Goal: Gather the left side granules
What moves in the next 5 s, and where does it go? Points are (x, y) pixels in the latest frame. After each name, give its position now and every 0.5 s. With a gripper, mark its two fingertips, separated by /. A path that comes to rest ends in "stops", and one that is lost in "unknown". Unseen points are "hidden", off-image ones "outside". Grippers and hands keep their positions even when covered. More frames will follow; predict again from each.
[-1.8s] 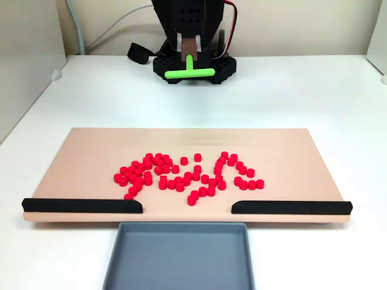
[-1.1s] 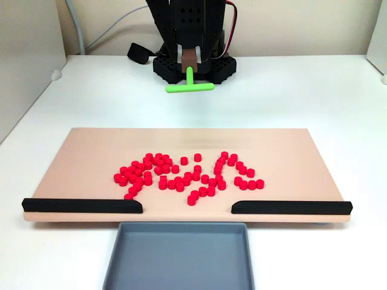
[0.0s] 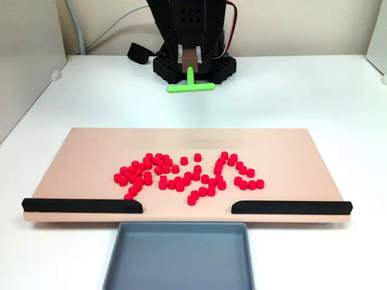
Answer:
green T-shaped pusher with brown grip: (190, 71) (197, 71) (225, 80) (253, 87) (271, 99) (291, 115) (311, 131) (312, 153) (307, 166) (300, 171) (293, 174)
gripper: (179, 59)/(189, 59) (177, 58)/(187, 59) (225, 55)/(234, 57) (265, 68)/(273, 71) (289, 80)/(295, 85) (311, 104)/(314, 109) (333, 120)/(337, 126) (330, 143)/(333, 149) (326, 158)/(329, 164) (317, 163)/(320, 170) (314, 164)/(317, 171)

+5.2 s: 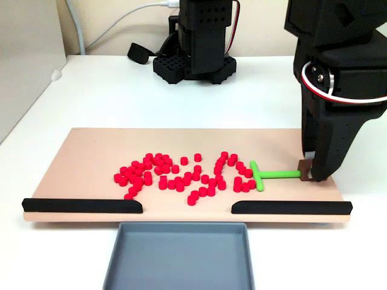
green T-shaped pusher with brown grip: (290, 174) (283, 175) (276, 177) (268, 178) (258, 180) (256, 180) (258, 180) (285, 168) (266, 123) (234, 70) (207, 68)
gripper: (310, 165)/(313, 172) (302, 167)/(305, 174) (296, 169)/(298, 176) (288, 170)/(291, 177) (278, 172)/(280, 179) (276, 172)/(278, 180) (277, 172)/(278, 179) (300, 165)/(302, 172) (326, 105)/(332, 109) (250, 46)/(260, 47) (179, 52)/(189, 52)

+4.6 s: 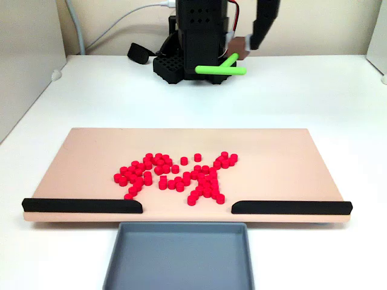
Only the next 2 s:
green T-shaped pusher with brown grip: (227, 59) (201, 71) (186, 79) (187, 83) (187, 83)
gripper: (230, 45)/(241, 46) (175, 53)/(186, 53) (175, 65)/(186, 66) (175, 70)/(186, 70) (175, 70)/(186, 70)

